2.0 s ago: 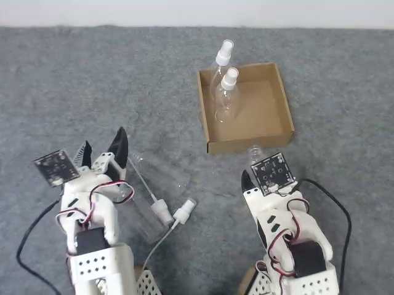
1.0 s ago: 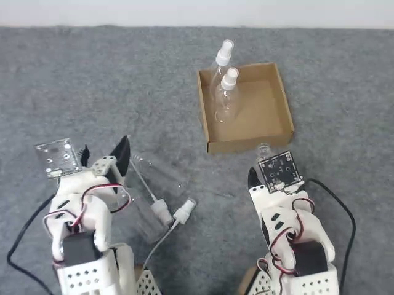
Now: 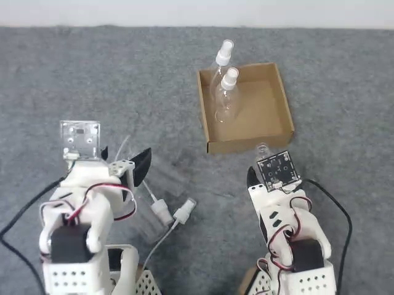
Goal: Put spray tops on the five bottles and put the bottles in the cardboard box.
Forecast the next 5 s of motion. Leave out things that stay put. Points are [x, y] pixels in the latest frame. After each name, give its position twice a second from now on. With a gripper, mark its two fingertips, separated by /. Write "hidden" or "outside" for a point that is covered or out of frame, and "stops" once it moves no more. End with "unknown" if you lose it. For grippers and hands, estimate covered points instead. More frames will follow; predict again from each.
white spray top with tube: [178, 220] [178, 220] [178, 220] [178, 220] [178, 220] [178, 220] [178, 220] [177, 220] [175, 218] [173, 216] [171, 212]
left gripper: [107, 146]/[151, 147] [126, 149]/[167, 156] [138, 154]/[176, 164] [141, 165]/[177, 175] [150, 177]/[183, 189] [159, 189]/[188, 202] [164, 198]/[191, 212] [168, 204]/[191, 218] [172, 207]/[187, 218] [173, 206]/[182, 213] [171, 201]/[182, 207]

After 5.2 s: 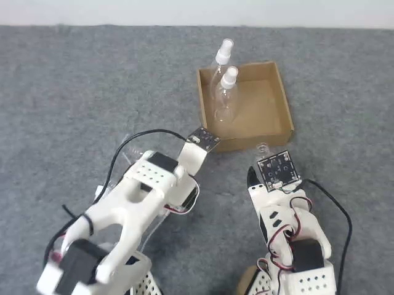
white spray top with tube: [169, 210] [167, 208] [164, 205] [162, 203] [154, 184] [150, 171] [137, 165] [136, 160] [128, 152] [114, 142] [112, 137]
clear plastic bottle: [266, 171] [266, 171] [266, 171] [266, 171] [266, 171] [266, 171] [266, 171] [262, 172] [255, 174] [247, 178] [241, 181]
left gripper: [171, 198]/[182, 205] [171, 192]/[184, 199] [172, 185]/[186, 193] [172, 179]/[188, 187] [155, 161]/[173, 164] [144, 159]/[165, 160] [127, 155]/[148, 150] [123, 151]/[142, 141] [114, 146]/[130, 132] [96, 142]/[107, 124] [93, 139]/[103, 120]
right gripper: [251, 166]/[280, 159] [251, 166]/[280, 159] [251, 166]/[280, 159] [251, 166]/[280, 159] [251, 166]/[280, 159] [251, 166]/[280, 159] [251, 166]/[280, 159] [246, 168]/[275, 160] [238, 171]/[267, 161] [229, 177]/[256, 163] [223, 182]/[249, 163]

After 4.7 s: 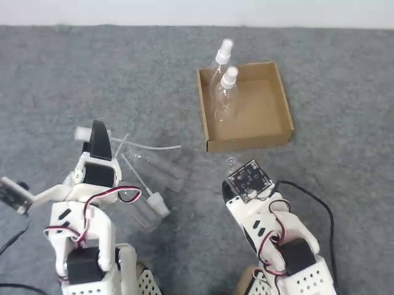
white spray top with tube: [107, 138] [115, 137] [125, 138] [136, 140] [146, 143] [154, 146] [162, 149] [168, 151] [175, 152] [187, 159] [199, 168]
clear plastic bottle: [243, 181] [240, 181] [236, 181] [231, 181] [230, 182] [230, 182] [230, 182] [230, 182] [230, 181] [228, 182] [226, 184]
left gripper: [88, 140]/[97, 120] [97, 139]/[107, 120] [106, 138]/[118, 120] [117, 137]/[130, 120] [126, 139]/[141, 123] [134, 141]/[151, 126] [143, 144]/[160, 130] [148, 145]/[166, 131] [156, 147]/[174, 134] [168, 154]/[189, 142] [181, 162]/[204, 153]
right gripper: [224, 180]/[251, 163] [223, 183]/[247, 163] [220, 184]/[241, 162] [216, 184]/[233, 160] [215, 185]/[231, 160] [215, 185]/[231, 160] [214, 185]/[231, 161] [214, 185]/[231, 161] [214, 185]/[232, 161] [212, 186]/[230, 162] [209, 188]/[227, 164]

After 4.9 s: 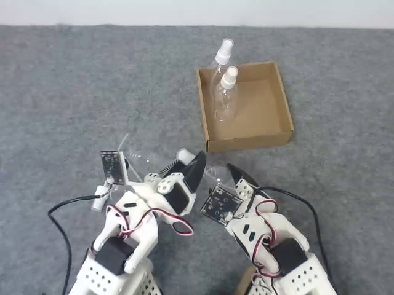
white spray top with tube: [198, 167] [204, 174] [207, 171] [209, 168] [210, 166] [210, 165] [210, 165] [213, 162] [217, 159] [213, 159] [211, 159]
clear plastic bottle: [226, 184] [226, 184] [228, 183] [229, 182] [230, 181] [231, 181] [231, 180] [231, 178] [230, 176] [230, 176] [226, 176]
left gripper: [179, 160]/[203, 151] [188, 166]/[211, 162] [188, 164]/[215, 163] [188, 163]/[218, 163] [183, 159]/[216, 159] [170, 153]/[203, 149] [156, 147]/[191, 138] [158, 147]/[195, 138] [173, 152]/[211, 148] [188, 164]/[226, 166] [179, 160]/[214, 159]
right gripper: [209, 188]/[227, 163] [209, 189]/[227, 164] [211, 187]/[229, 163] [212, 184]/[232, 162] [213, 183]/[233, 161] [213, 183]/[234, 161] [214, 182]/[234, 160] [213, 180]/[235, 158] [212, 176]/[236, 157] [212, 176]/[235, 157] [208, 176]/[231, 156]

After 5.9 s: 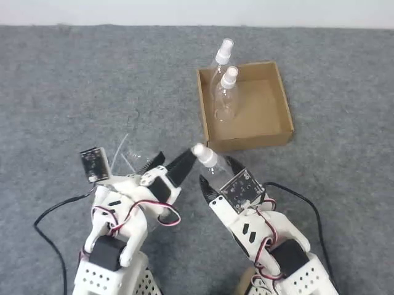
white spray top with tube: [207, 158] [217, 170] [226, 178] [232, 175] [236, 174] [243, 171] [243, 171] [247, 170] [254, 168] [257, 166] [261, 165]
clear plastic bottle: [220, 175] [218, 170] [217, 166] [222, 162] [226, 162] [233, 160] [235, 162] [239, 162] [248, 162] [251, 155] [253, 148]
left gripper: [162, 152]/[195, 147] [167, 155]/[202, 150] [165, 155]/[201, 148] [135, 146]/[168, 132] [107, 143]/[131, 126] [87, 144]/[93, 135] [71, 136]/[75, 128] [73, 132]/[77, 124] [78, 139]/[82, 133] [74, 142]/[78, 136] [70, 145]/[74, 139]
right gripper: [201, 175]/[225, 155] [200, 175]/[224, 155] [202, 174]/[226, 155] [210, 172]/[235, 155] [215, 171]/[241, 156] [222, 168]/[248, 154] [222, 170]/[249, 156] [227, 170]/[254, 156] [235, 167]/[263, 156] [236, 161]/[265, 149] [238, 155]/[268, 141]

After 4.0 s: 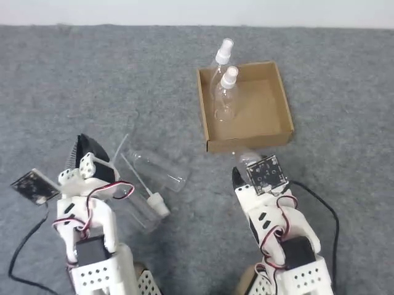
white spray top with tube: [254, 168] [257, 166] [261, 165] [268, 163] [268, 154] [255, 135] [243, 117] [236, 113] [230, 113] [224, 112] hidden
clear plastic bottle: [248, 162] [251, 155] [253, 148] [256, 135] [255, 124] [245, 119] [236, 113] [232, 116] [229, 121] [226, 125] hidden
left gripper: [78, 139]/[82, 133] [74, 142]/[78, 136] [70, 145]/[74, 139] stops
right gripper: [235, 167]/[263, 156] [236, 161]/[265, 149] [238, 155]/[268, 141] [242, 147]/[275, 131] [241, 138]/[276, 123] [233, 129]/[265, 117] [226, 121]/[254, 111] [222, 122]/[248, 113] [219, 126]/[244, 116] [215, 130]/[240, 120] [213, 131]/[240, 121]

